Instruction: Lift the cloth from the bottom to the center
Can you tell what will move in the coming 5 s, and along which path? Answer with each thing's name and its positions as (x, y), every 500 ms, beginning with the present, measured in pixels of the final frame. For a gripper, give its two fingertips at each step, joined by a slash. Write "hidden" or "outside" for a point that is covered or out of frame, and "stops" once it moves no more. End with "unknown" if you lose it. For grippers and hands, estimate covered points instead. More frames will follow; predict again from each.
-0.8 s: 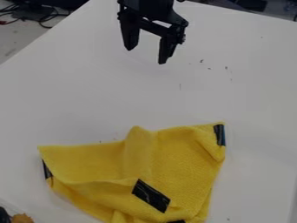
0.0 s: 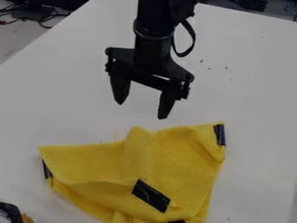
black robot gripper: (120, 104)/(161, 118) (83, 158)/(127, 169) (73, 186)/(116, 197) (74, 187)/(117, 198) (75, 188)/(118, 198) (76, 188)/(119, 199) (84, 190)/(117, 198) (95, 192)/(113, 196) (103, 191)/(114, 194) (106, 187)/(121, 190) (110, 183)/(129, 186)

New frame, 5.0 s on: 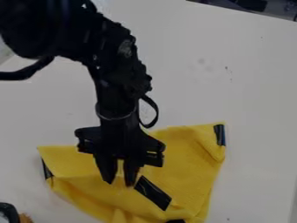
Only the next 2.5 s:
black robot gripper: (110, 183)/(129, 186) (101, 166)/(135, 174) (95, 161)/(136, 175) (94, 175)/(131, 193) (95, 181)/(129, 200) (104, 186)/(123, 197)

